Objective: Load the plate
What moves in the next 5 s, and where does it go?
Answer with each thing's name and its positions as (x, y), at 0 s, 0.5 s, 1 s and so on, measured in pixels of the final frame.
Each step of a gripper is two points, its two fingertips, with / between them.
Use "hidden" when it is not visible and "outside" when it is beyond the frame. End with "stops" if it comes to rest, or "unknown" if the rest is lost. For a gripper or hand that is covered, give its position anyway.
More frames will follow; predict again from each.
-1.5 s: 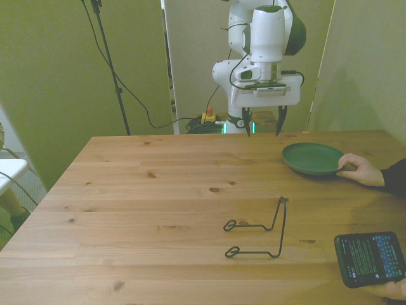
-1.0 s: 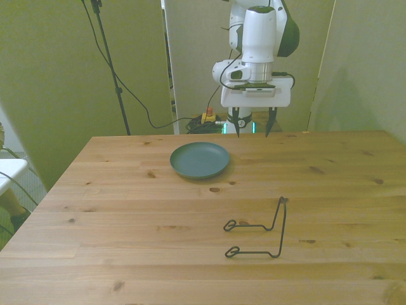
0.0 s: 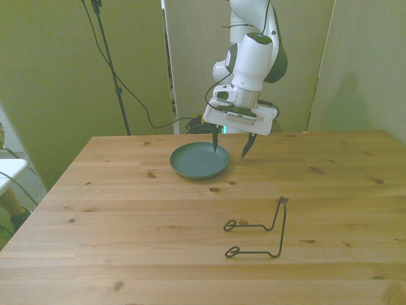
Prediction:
green plate: (200, 160) (200, 160) (200, 160) (200, 160) (200, 160) (205, 159) (204, 159) (204, 156) (211, 140) (217, 118) (222, 118)
robot gripper: (215, 152)/(241, 159) (217, 156)/(243, 162) (220, 159)/(246, 165) (219, 161)/(243, 168) (225, 164)/(239, 168) (229, 166)/(232, 167) (229, 161)/(232, 162) (231, 153)/(233, 154) (238, 128)/(240, 129) (245, 98)/(248, 98) (250, 92)/(254, 91)

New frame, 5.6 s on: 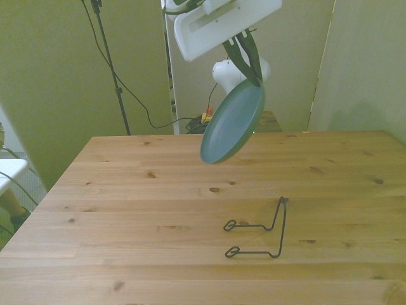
green plate: (232, 121) (235, 136) (248, 155) (260, 178) (264, 185) (267, 193) (270, 199) (272, 203) (273, 207) (266, 208) (267, 209)
robot gripper: (259, 86)/(262, 85) (260, 97)/(263, 94) (269, 113)/(272, 110) (278, 134)/(281, 132) (281, 142)/(284, 139) (283, 149)/(286, 146) (285, 155)/(288, 153) (287, 160)/(289, 158) (287, 165)/(289, 162) (280, 166)/(283, 164) (278, 170)/(281, 165)

